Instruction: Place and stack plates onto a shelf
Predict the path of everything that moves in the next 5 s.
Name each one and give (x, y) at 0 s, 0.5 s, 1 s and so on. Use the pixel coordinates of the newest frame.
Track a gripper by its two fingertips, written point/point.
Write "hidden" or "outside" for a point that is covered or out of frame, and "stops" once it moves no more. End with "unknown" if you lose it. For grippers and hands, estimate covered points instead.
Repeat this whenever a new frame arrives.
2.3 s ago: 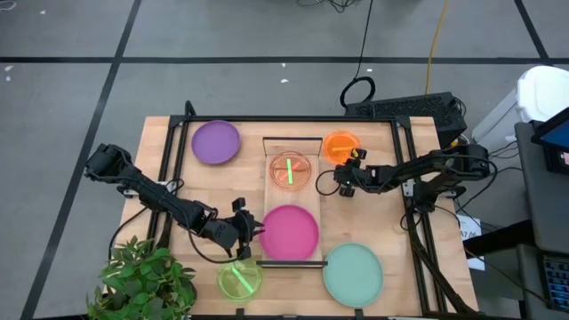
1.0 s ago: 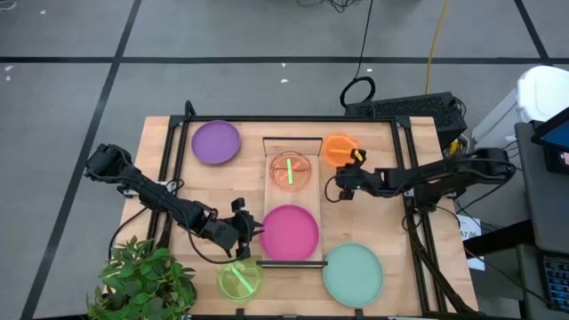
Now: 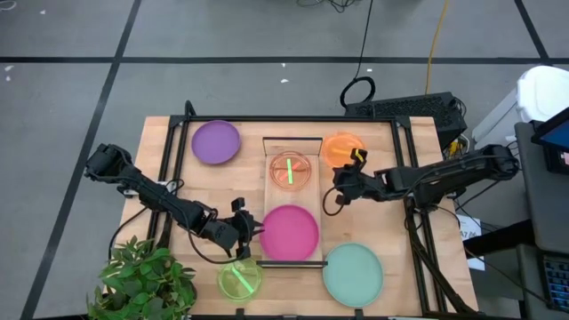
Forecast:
translucent orange plate: (343, 151) (331, 156) (318, 161) (306, 165) (296, 168) (291, 170) stops
robot's left gripper: (263, 226)/(264, 231) (263, 226)/(264, 231) (263, 226)/(264, 231) (264, 226)/(264, 231) (263, 226)/(264, 231) (264, 226)/(264, 231) (264, 226)/(264, 231) (261, 218)/(262, 223) (255, 189)/(256, 194) (244, 169)/(245, 173) (227, 160)/(229, 164)
robot's right gripper: (333, 168)/(333, 168) (327, 173)/(327, 173) (317, 179)/(317, 179) (303, 182)/(303, 182) (294, 183)/(294, 183) (292, 184)/(292, 184) (291, 187)/(292, 182) (300, 187)/(300, 180) (319, 186)/(320, 179) (325, 186)/(326, 180) (327, 188)/(328, 182)

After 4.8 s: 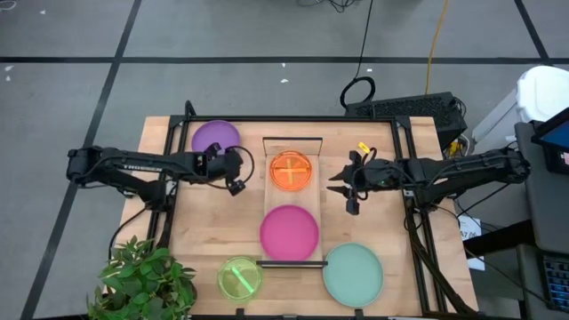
purple plate: (216, 142) (216, 142) (216, 142) (216, 142) (215, 142) (214, 141) (215, 140) (225, 137) (242, 153) (259, 169) (273, 199)
robot's left gripper: (237, 164)/(240, 167) (222, 160)/(225, 163) (221, 156)/(226, 162) (220, 154)/(229, 163) (220, 154)/(228, 164) (223, 160)/(227, 166) (228, 160)/(228, 161) (236, 160)/(236, 161) (246, 169)/(246, 170) (252, 193)/(252, 194) (248, 228)/(247, 228)

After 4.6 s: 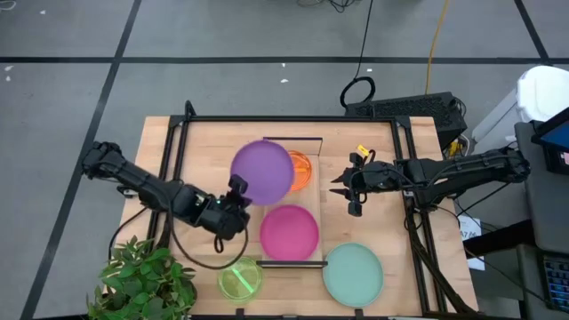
purple plate: (262, 172) (276, 206) (285, 227) (288, 229) (292, 231) stops
robot's left gripper: (251, 199)/(251, 200) (248, 234)/(247, 234) (259, 235)/(258, 235) (261, 238)/(260, 238) (265, 242)/(264, 243) (266, 242)/(265, 243) (270, 243)/(265, 248) (271, 240)/(266, 245) (268, 232)/(264, 238) (246, 233)/(243, 239) (239, 240)/(236, 247)
robot's right gripper: (329, 190)/(330, 183) (329, 189)/(329, 183) (329, 189)/(329, 182) (329, 189)/(329, 183) (329, 189)/(329, 183) (329, 189)/(329, 183) (329, 189)/(330, 183) (330, 190)/(330, 183) (334, 210)/(333, 204) (335, 215)/(335, 208) (337, 221)/(336, 215)

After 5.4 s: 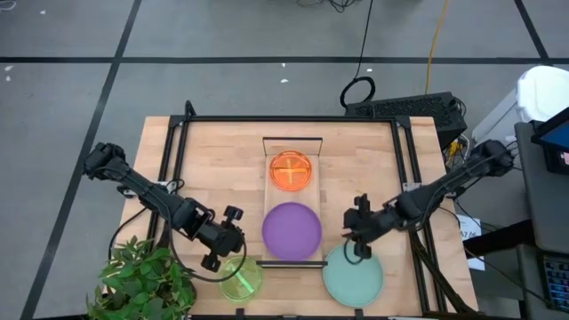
teal plate: (353, 275) (353, 275) (353, 274) (355, 266) (360, 248) (354, 220) (334, 201) (310, 211) (297, 222) (295, 225) (293, 228)
robot's right gripper: (342, 236)/(342, 229) (349, 248)/(349, 239) (352, 248)/(353, 241) (358, 246)/(358, 246) (365, 230)/(365, 230) (372, 191)/(372, 191) (355, 173)/(355, 173) (325, 185)/(325, 185) (310, 194)/(310, 194) (306, 200)/(307, 200) (306, 202)/(306, 202)

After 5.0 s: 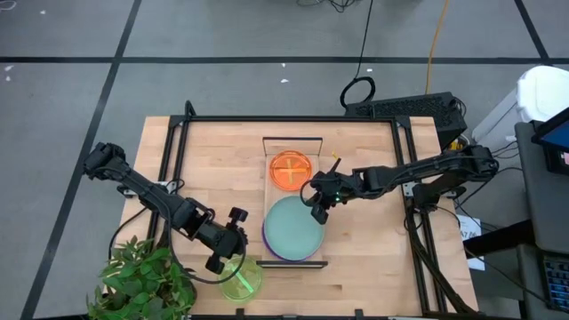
robot's left gripper: (247, 244)/(244, 250) (247, 244)/(244, 250) (247, 244)/(244, 250) (240, 246)/(237, 253) (231, 248)/(230, 254) (230, 249)/(230, 255) (230, 249)/(230, 255) (229, 248)/(229, 254) (227, 256)/(228, 262) stops
robot's right gripper: (306, 202)/(306, 202) (306, 203)/(306, 202) (303, 203)/(305, 196) (312, 213)/(312, 205) stops

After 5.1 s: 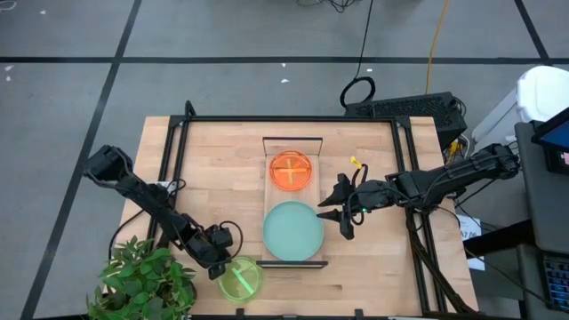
translucent green plate: (240, 279) (240, 280) (236, 279) (234, 265) (245, 234) (258, 203) (268, 175) (277, 168) (286, 168) (291, 166) (291, 164)
robot's left gripper: (229, 256)/(230, 262) (230, 260)/(230, 261) (229, 260)/(229, 260) (227, 244)/(227, 244) (228, 216)/(228, 216) (241, 186)/(241, 186) (244, 160)/(244, 160) (264, 158)/(264, 158) (273, 159)/(273, 159) stops

